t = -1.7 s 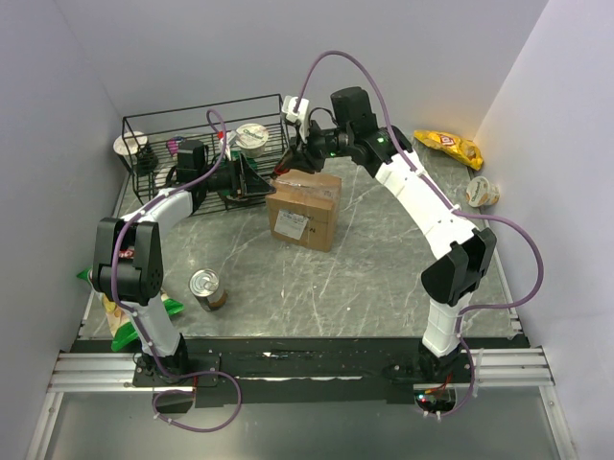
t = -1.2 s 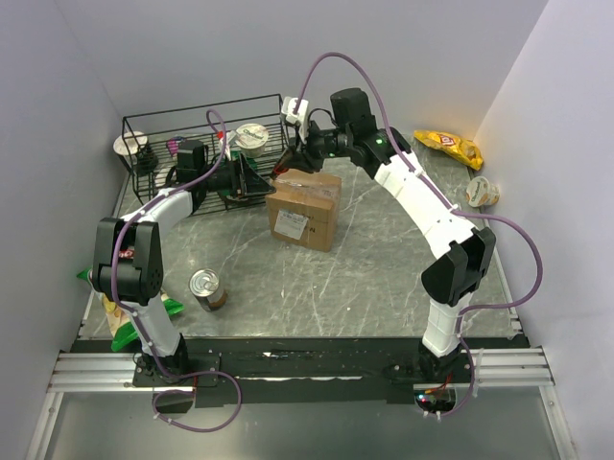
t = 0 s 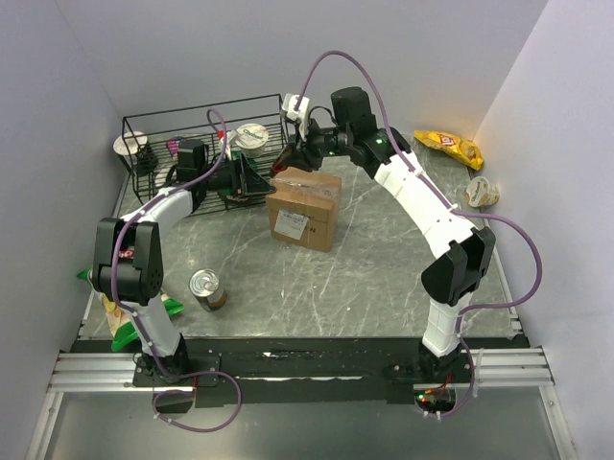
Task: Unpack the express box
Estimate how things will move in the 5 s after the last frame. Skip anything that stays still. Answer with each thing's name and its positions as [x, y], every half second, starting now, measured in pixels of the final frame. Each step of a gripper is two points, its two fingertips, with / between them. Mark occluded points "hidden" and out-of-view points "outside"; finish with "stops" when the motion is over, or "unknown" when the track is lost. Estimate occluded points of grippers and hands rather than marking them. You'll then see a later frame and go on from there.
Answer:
brown cardboard box: [304, 210] [304, 210] [304, 210] [305, 209] [306, 208] [308, 207] [311, 206] [314, 205] [316, 205] [320, 208] [327, 212]
red utility knife: [286, 162] [287, 164] [287, 164] [288, 164] [290, 164] [296, 165] [307, 166] [317, 168] [327, 171] [336, 176] [344, 181]
robot's left gripper: [269, 193]/[276, 190] [269, 193]/[276, 190] [269, 193]/[276, 190] [270, 192]/[277, 189] [271, 191]/[277, 189] [273, 188]/[279, 186] [277, 186]/[283, 184] [280, 183]/[285, 182] [281, 183]/[286, 181] [283, 182]/[288, 180] [287, 180]/[294, 175]
robot's right gripper: [280, 162]/[282, 155] [283, 164]/[284, 157] [285, 163]/[287, 156] [287, 164]/[288, 157] [290, 166]/[292, 159] [294, 165]/[296, 158] [301, 165]/[304, 158] [315, 170]/[319, 164] [325, 174]/[330, 168] [333, 177]/[338, 171] [344, 183]/[349, 177]

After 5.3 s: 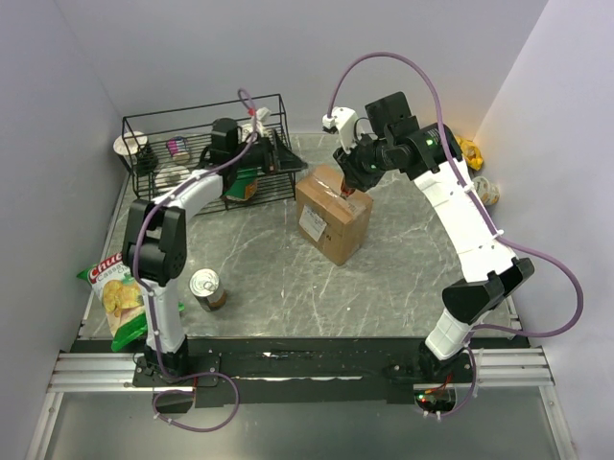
red utility knife: [350, 183] [355, 186] [364, 188] [379, 189] [369, 184] [361, 181] [364, 187] [368, 193] [371, 196] [374, 197] [394, 209]
robot's left gripper: [300, 169]/[308, 166] [318, 178]/[328, 176] [318, 179]/[328, 178] [318, 178]/[328, 177] [318, 178]/[327, 177] stops
robot's right gripper: [348, 184]/[352, 178] [352, 186]/[356, 180] [364, 192]/[369, 186] [376, 193]/[381, 188] [368, 183]/[374, 177] [361, 181]/[367, 176] [362, 186]/[368, 181] [367, 192]/[372, 188] [373, 195]/[378, 191] [374, 197]/[380, 192] [391, 217]/[397, 212]

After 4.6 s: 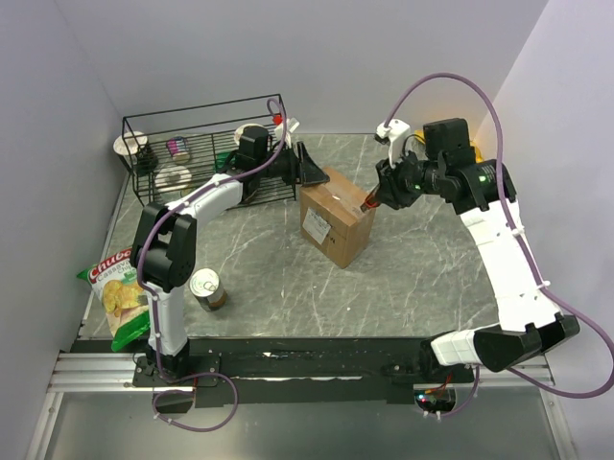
red utility knife: [375, 197] [402, 213] [395, 217] [375, 185] [383, 189] [398, 214] [387, 230] [381, 227] [382, 214] [377, 199] [371, 193]
robot's left gripper: [317, 179]/[326, 179] [314, 175]/[325, 174] [285, 160]/[296, 159] [274, 165]/[290, 170] [281, 174]/[296, 186] [275, 170]/[292, 185] [272, 171]/[284, 186] [298, 205]/[305, 225] [308, 220]/[314, 242] [306, 241]/[309, 265] [292, 220]/[296, 241]
robot's right gripper: [377, 198]/[382, 193] [400, 214]/[406, 210] [394, 216]/[399, 213] [372, 187]/[377, 184] [381, 175]/[388, 173] [401, 210]/[408, 207] [381, 236]/[386, 232] [377, 227]/[382, 223] [381, 215]/[386, 211] [367, 201]/[371, 197] [365, 199]/[370, 195]

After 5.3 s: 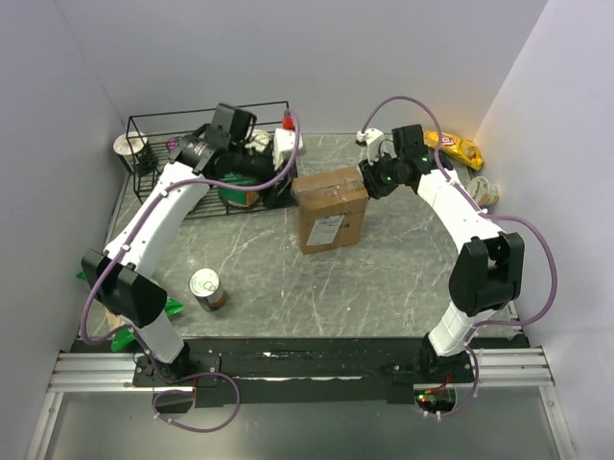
red utility knife: [369, 189] [377, 183] [405, 161] [392, 163] [386, 168] [385, 170] [385, 170] [386, 174] [389, 171] stops
robot's left gripper: [295, 176]/[300, 203] [331, 162]/[344, 179] [332, 178]/[344, 188] stops
robot's right gripper: [364, 192]/[369, 188] [369, 190]/[374, 187] [406, 154]/[413, 153] [394, 159]/[399, 159] [391, 167]/[396, 168] [390, 167]/[395, 167] [390, 168]/[395, 168] [390, 172]/[396, 173] [395, 172]/[400, 173] [394, 164]/[399, 164] [391, 165]/[397, 166]

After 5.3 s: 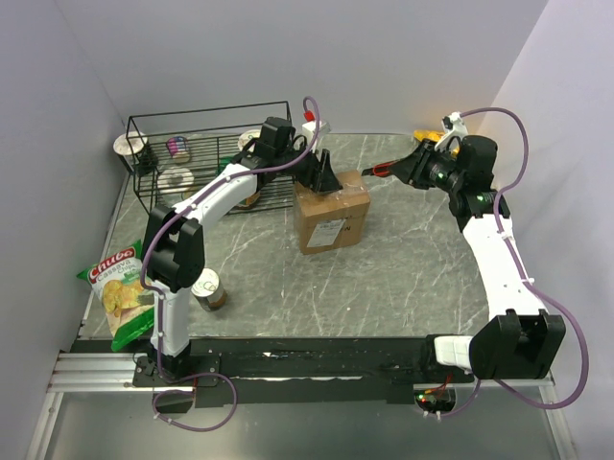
red utility knife: [384, 170] [386, 172] [389, 175] [388, 169] [386, 166] [385, 166] [386, 168] [388, 170] [391, 173] [396, 178] [401, 184]
robot's right gripper: [390, 167]/[395, 168] [391, 169]/[396, 170] [394, 173]/[399, 174] [395, 161]/[401, 163] [391, 164]/[396, 165] [391, 162]/[396, 164] [391, 165]/[396, 166] [393, 167]/[398, 169] [396, 168]/[400, 170] [400, 173]/[404, 175] [410, 179]/[415, 181]

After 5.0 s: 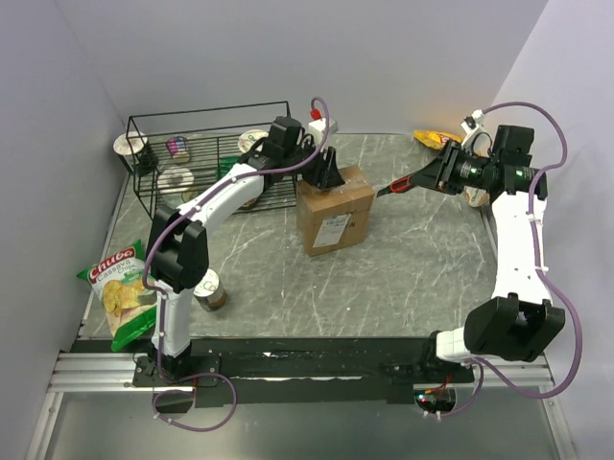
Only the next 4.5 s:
brown cardboard box: [335, 211] [337, 214] [337, 214] [335, 211] [327, 211] [322, 211] [322, 211] [322, 214] [320, 219] [313, 219]
red utility knife: [401, 184] [409, 200] [385, 211] [371, 201] [353, 187] [356, 181] [360, 215] [360, 229] [361, 203] [353, 195]
robot's left gripper: [333, 176]/[343, 183] [341, 162]/[353, 176] [281, 171]/[291, 178] [296, 190]/[303, 201] [306, 208]/[310, 224] [281, 183]/[285, 204] [293, 155]/[305, 165] [296, 174]/[306, 181] [285, 204]/[294, 216] [275, 197]/[280, 216]
robot's right gripper: [411, 179]/[415, 181] [414, 196]/[420, 196] [387, 208]/[392, 207] [372, 202]/[378, 199] [343, 185]/[347, 181] [351, 182]/[355, 179] [380, 216]/[384, 212] [358, 229]/[363, 225] [357, 204]/[361, 200] [344, 196]/[349, 192]

